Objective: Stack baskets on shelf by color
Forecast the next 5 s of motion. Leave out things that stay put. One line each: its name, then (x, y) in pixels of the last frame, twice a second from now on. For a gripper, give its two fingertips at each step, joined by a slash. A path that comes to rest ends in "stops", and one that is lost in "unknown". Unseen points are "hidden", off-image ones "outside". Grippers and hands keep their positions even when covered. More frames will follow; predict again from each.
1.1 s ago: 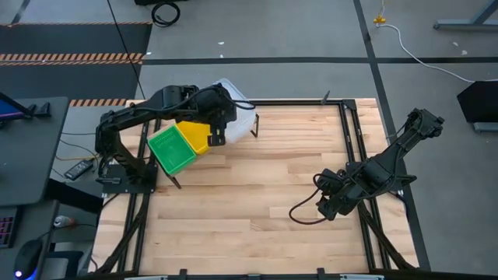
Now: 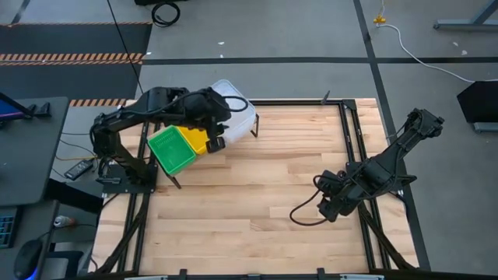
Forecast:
robot's left gripper: (227, 120)/(228, 127) (230, 127)/(234, 138) (234, 124)/(238, 135) (236, 121)/(237, 129) (236, 120)/(237, 127) (242, 118)/(244, 124) (207, 126)/(208, 127) (193, 129)/(193, 129) (176, 130)/(176, 130) (163, 130)/(163, 130) (159, 133)/(159, 133)
robot's right gripper: (318, 206)/(323, 197) (319, 209)/(324, 199) (318, 209)/(323, 199) (316, 207)/(321, 197) (316, 207)/(321, 197) (314, 202)/(320, 193) (315, 168)/(317, 165) (325, 144)/(325, 143) (323, 144)/(323, 144) (323, 142)/(323, 142) (318, 137)/(318, 137)

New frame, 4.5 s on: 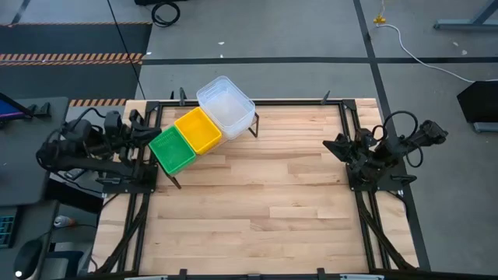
robot's left gripper: (163, 130)/(163, 130) (159, 133)/(159, 133) (162, 139)/(162, 139) (172, 151)/(172, 151) (179, 156)/(179, 156) stops
robot's right gripper: (323, 142)/(323, 142) (318, 137)/(318, 137) (313, 135)/(313, 135) (309, 142)/(309, 142) (303, 145)/(303, 145) stops

